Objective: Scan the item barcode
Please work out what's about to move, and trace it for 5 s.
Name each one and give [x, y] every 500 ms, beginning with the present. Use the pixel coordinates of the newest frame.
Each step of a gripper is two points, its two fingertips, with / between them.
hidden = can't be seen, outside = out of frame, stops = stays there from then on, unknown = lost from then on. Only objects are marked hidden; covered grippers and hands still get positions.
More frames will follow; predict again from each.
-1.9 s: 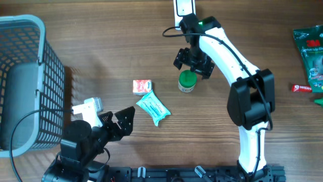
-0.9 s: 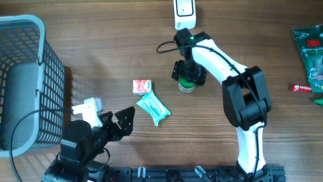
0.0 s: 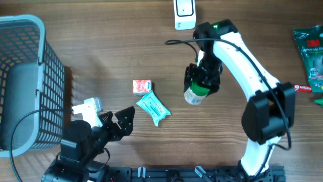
small jar with green lid: [197, 93] [181, 120] hidden hidden hidden hidden [291, 38] [294, 59] [297, 65] stops
robot's right gripper: [185, 92]/[202, 96] [168, 120]/[186, 122] [172, 105]/[189, 107] [183, 28]/[199, 31] outside outside [275, 14]/[290, 23] [295, 54]/[306, 67] [303, 47]/[318, 67] [246, 11]/[271, 24] [160, 85]/[176, 76]

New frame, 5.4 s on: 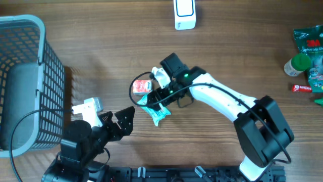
teal wipes packet: [153, 108] [174, 102] [191, 98] [195, 100] [196, 101] [197, 102] [198, 102] [200, 103] [182, 97] [169, 96] [165, 95]
robot's right gripper: [148, 105]/[164, 95] [157, 104]/[160, 103] [196, 92]/[206, 99] [188, 91]/[206, 99] [180, 101]/[202, 97] [197, 111]/[220, 107] [186, 91]/[202, 88] [195, 98]/[198, 97] [176, 93]/[177, 93] [168, 96]/[168, 96] [164, 96]/[164, 96]

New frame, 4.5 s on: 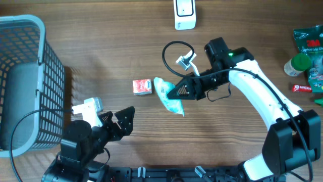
teal wipes packet: [169, 96] [165, 95] [167, 84] [181, 54] [194, 26] [219, 25] [246, 27] [264, 32] [280, 38] [296, 43] [296, 43]
robot's right gripper: [168, 96]/[168, 96] [164, 96]/[164, 96] [162, 94]/[162, 93] [178, 64]/[179, 64] [192, 22]/[193, 21] [195, 12]/[196, 11] [236, 18]/[237, 18] [294, 36]/[311, 42] [250, 14]/[270, 27] [160, 67]/[182, 73] [136, 89]/[149, 90]

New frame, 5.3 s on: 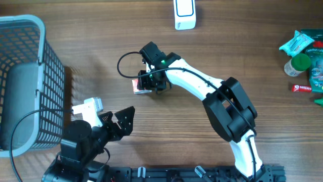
small red and white tissue pack: [142, 86] [172, 86] [184, 85] [183, 85] [178, 82] [176, 81] [176, 81] [176, 91] [176, 105] [180, 111] [183, 111]
robot's right gripper: [139, 87]/[150, 87] [182, 87]/[190, 87] [182, 63]/[187, 64] [199, 87]/[199, 87] [185, 73]/[187, 74] [184, 71]/[194, 72] [178, 78]/[186, 79] [175, 86]/[175, 86] [179, 103]/[179, 103] [185, 125]/[185, 125] [185, 122]/[185, 122]

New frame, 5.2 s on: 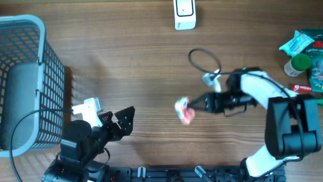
small red and white tissue pack: [185, 111] [189, 65] [192, 26] [190, 10] hidden hidden hidden [316, 65] stops
robot's right gripper: [189, 103]/[189, 103] [198, 50]/[198, 50] [196, 18]/[197, 17] outside [213, 8]/[213, 8] [322, 29]/[322, 30] [321, 52]/outside [318, 12]/outside [287, 23]/[313, 36] [270, 63]/[295, 78] [239, 63]/[265, 64]

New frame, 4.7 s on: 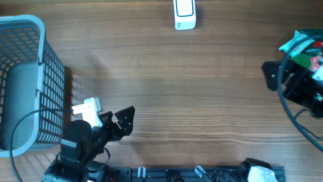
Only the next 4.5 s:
robot's left gripper: [112, 113]/[133, 109] [112, 113]/[133, 109] [112, 113]/[133, 109] [112, 113]/[133, 109] [112, 113]/[133, 109] [112, 113]/[133, 109] [111, 115]/[131, 111] [90, 92]/[118, 101] [94, 90]/[121, 95] [88, 97]/[114, 96]
robot's right gripper: [262, 63]/[288, 75] [231, 71]/[256, 66] [225, 93]/[249, 81] [228, 94]/[253, 88] [232, 93]/[255, 92] stops

